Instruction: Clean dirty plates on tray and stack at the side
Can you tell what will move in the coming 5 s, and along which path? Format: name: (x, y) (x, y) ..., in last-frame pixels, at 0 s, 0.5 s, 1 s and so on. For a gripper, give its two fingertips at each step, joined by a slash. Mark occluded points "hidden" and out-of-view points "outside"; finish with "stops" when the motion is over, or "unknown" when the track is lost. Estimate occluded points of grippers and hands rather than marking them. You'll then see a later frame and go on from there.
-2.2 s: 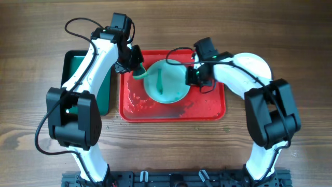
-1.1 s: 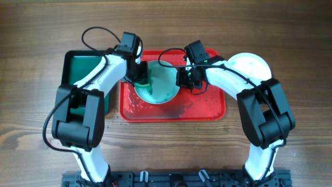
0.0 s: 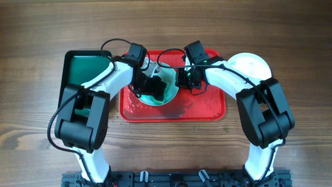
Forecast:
green-smeared white plate: (156, 84) (156, 86) (155, 88) (155, 89) (154, 90) (153, 88) (153, 89) (152, 89) (153, 91) (164, 82) (193, 60)
green sponge: (161, 90) (152, 90) (146, 90) (146, 91) (146, 88) (148, 83) (162, 88) (147, 84) (144, 89) (143, 82) (136, 78)
robot's left gripper: (161, 93)/(161, 93) (146, 76)/(146, 76) (157, 93)/(157, 93) (147, 80)/(147, 80) (164, 91)/(164, 91) (141, 81)/(142, 81) (163, 94)/(163, 94) (141, 80)/(141, 80) (166, 97)/(166, 97) (138, 75)/(138, 75) (134, 73)/(134, 73)
robot's right gripper: (177, 84)/(177, 84) (177, 84)/(177, 84) (177, 91)/(177, 91) (176, 91)/(176, 91) (175, 92)/(175, 92) (175, 92)/(175, 92) (175, 92)/(175, 92) (174, 91)/(174, 91) (174, 92)/(174, 92) (183, 85)/(183, 85) (221, 63)/(222, 63)

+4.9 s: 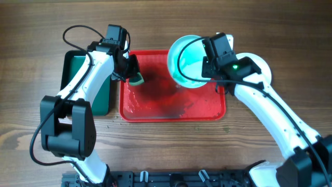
green-smeared white plate: (191, 61) (198, 55) (205, 55) (195, 72) (241, 59) (244, 67) (248, 74) stops
green sponge: (136, 78) (136, 78) (136, 78) (136, 78) (132, 78) (112, 76) (92, 75) (93, 78) (94, 82) (94, 85) (94, 85)
robot's left gripper: (134, 74)/(134, 73) (134, 73)/(134, 73) (134, 73)/(134, 73) (134, 73)/(134, 73) (134, 73)/(134, 73) (133, 73)/(133, 73) (92, 70)/(92, 70) (85, 84)/(98, 81) (75, 50)/(104, 46) stops
robot's right gripper: (215, 64)/(215, 64) (218, 58)/(218, 58) (225, 51)/(226, 50) (207, 68)/(207, 68) (276, 73)/(276, 73) (260, 82)/(268, 89) (234, 67)/(246, 71) (222, 68)/(235, 70) (228, 55)/(254, 58) (248, 67)/(281, 67) (242, 71)/(273, 66)

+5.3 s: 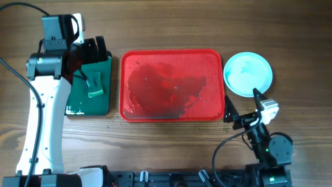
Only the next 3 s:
robot's left gripper: (74, 50)/(104, 46) (74, 50)/(104, 46) (74, 50)/(103, 46) (72, 88)/(103, 86) (80, 96)/(109, 95) (84, 99)/(112, 98) (84, 99)/(112, 98)

